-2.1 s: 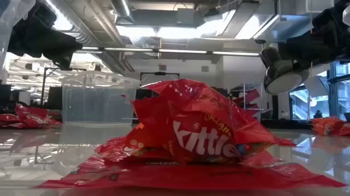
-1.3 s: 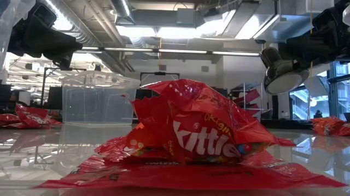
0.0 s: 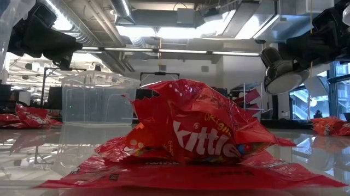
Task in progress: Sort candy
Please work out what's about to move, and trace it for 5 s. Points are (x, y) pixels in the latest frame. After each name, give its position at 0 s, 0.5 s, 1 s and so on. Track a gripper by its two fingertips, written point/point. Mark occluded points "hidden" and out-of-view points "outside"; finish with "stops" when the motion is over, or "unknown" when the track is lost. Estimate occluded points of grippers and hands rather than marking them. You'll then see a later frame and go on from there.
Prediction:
robot's left gripper: (80, 47)/(75, 42) (80, 47)/(75, 43) (83, 29)/(78, 26) outside outside outside outside outside outside (81, 5)/outside (77, 0)/outside
robot's right gripper: (286, 40)/(280, 46) (286, 40)/(280, 46) (288, 12)/(281, 19) outside outside outside outside outside outside outside/(190, 15) outside/(182, 22)

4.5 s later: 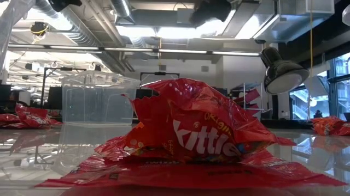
crumpled red Skittles bag: (203, 123) (203, 123) (203, 123) (203, 123) (212, 120) (227, 122) stops
orange candy packet: (159, 136) (159, 136) (159, 136) (159, 136) (161, 131) (167, 81) (175, 76) hidden (185, 119) stops
robot's right gripper: outside/(190, 15) outside/(182, 22) (200, 70)/(189, 85) (189, 100)/(174, 106) (191, 126)/(184, 125) (182, 65)/(182, 66) (183, 83)/(183, 83) (199, 109)/(199, 108) (206, 111)/(206, 111) (205, 112)/(213, 111) (209, 66)/(210, 74)

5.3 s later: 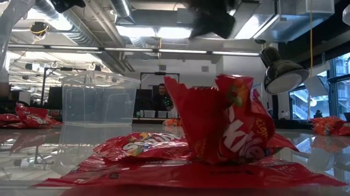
flat red Skittles packet: (147, 148) (147, 148) (147, 147) (151, 130) (149, 82) hidden hidden hidden hidden hidden hidden
robot's right gripper: (184, 2)/(186, 32) (164, 50)/(167, 74) (168, 122)/(162, 121) (161, 129)/(161, 128) (170, 73)/(170, 73) (205, 82)/(205, 82) (209, 102)/(209, 102) (210, 109)/(214, 108) (197, 77)/(202, 78) (196, 6)/(193, 26) outside/(202, 16)

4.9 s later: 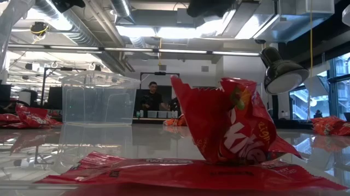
crumpled red Skittles bag: (231, 123) (224, 122) (216, 121) (205, 103) (184, 44) (191, 81) (193, 115) (192, 120) stops
red Twizzlers packet: (189, 173) (190, 175) (191, 178) stops
robot's left gripper: (84, 5)/outside (84, 6)/outside (82, 8)/(79, 2) (82, 8)/(79, 2) (82, 8)/(80, 2) (81, 9)/(79, 3) stops
robot's right gripper: outside/(194, 6) (247, 21)/(212, 62) (241, 129)/(211, 129) (189, 86)/(189, 87) (180, 35)/(180, 36) (191, 85)/(192, 85) (191, 112)/(192, 112) (191, 117)/(194, 117) (190, 85)/(197, 87) (197, 42)/(199, 52) outside/(199, 22)

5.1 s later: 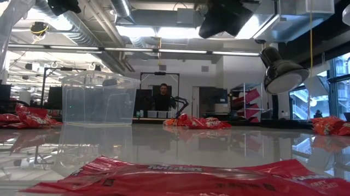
red Twizzlers packet: (192, 180) (192, 180) (192, 180) (174, 178) (155, 141) (152, 105) (168, 85) (178, 96) (192, 111) (195, 116) (195, 118)
robot's left gripper: (80, 11)/(78, 6) (78, 14)/(75, 9) (75, 16)/(73, 11) (74, 18)/(71, 13) (74, 18)/(71, 12) (74, 18)/(72, 12) (74, 17)/(72, 12) (74, 17)/(72, 12) (75, 18)/(74, 13) stops
robot's right gripper: outside/(203, 27) (257, 54)/(220, 86) (337, 139)/(251, 136) (309, 182)/(250, 162) (211, 111)/(210, 111) (189, 65)/(189, 66) (197, 67)/(197, 67) (196, 86)/(196, 86) (207, 105)/(207, 105) (208, 106)/(214, 106) (202, 77)/(209, 78)

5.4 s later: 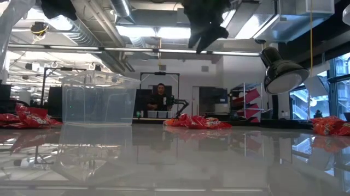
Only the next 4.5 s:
clear plastic bin: (99, 98) (99, 98) (99, 98) (99, 98) (99, 98) (99, 98) (101, 94) (106, 75) (111, 56) (129, 45)
robot's left gripper: (76, 19)/(75, 14) (81, 20)/(82, 15) (110, 23)/(112, 20) (122, 41)/(129, 34) (120, 66)/(130, 63) (114, 89)/(122, 88) (112, 93)/(112, 93) (112, 75)/(112, 75) (119, 40)/(119, 40) (119, 12)/(119, 11)
robot's right gripper: (190, 44)/(198, 49) (192, 29)/(199, 41) (231, 1)/(229, 15) (236, 10)/(235, 26) (222, 16)/(222, 33) (224, 12)/(224, 31) (227, 8)/(227, 27) outside/(223, 19) outside/(239, 3) outside/(251, 15)

